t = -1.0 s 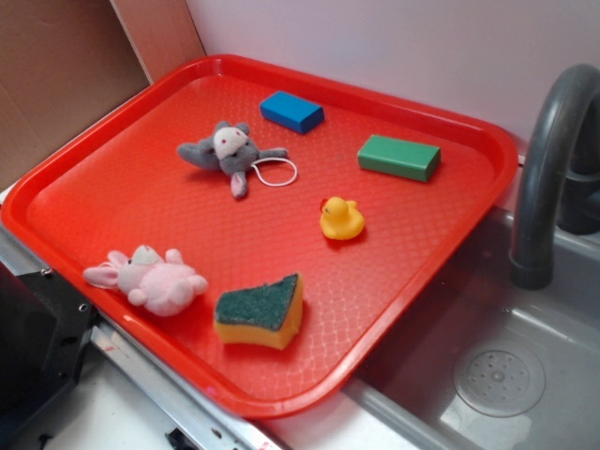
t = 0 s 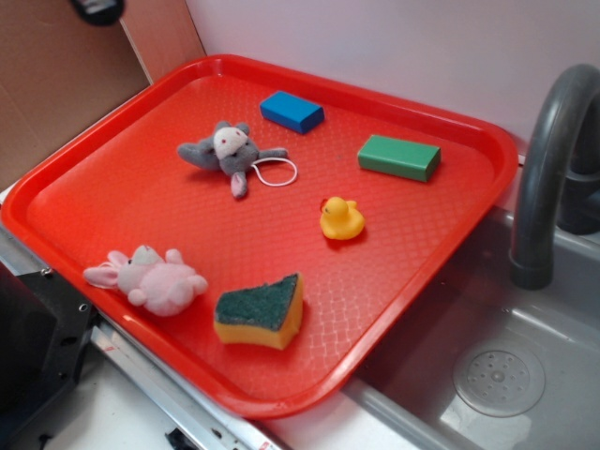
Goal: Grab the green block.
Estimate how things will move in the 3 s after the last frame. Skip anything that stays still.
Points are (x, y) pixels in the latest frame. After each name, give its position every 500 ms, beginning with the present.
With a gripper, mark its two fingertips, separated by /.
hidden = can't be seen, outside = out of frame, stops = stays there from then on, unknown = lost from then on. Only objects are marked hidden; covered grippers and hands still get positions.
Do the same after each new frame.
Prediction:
green block: (399, 157) (399, 157) (399, 157) (399, 157) (386, 151) (333, 118) (251, 62)
black robot gripper: (99, 19)/(94, 0) (248, 64)/(242, 0) (342, 131)/(321, 49) (364, 172)/(354, 97) (369, 189)/(361, 122) (331, 155)/(312, 98) (268, 97)/(246, 52)

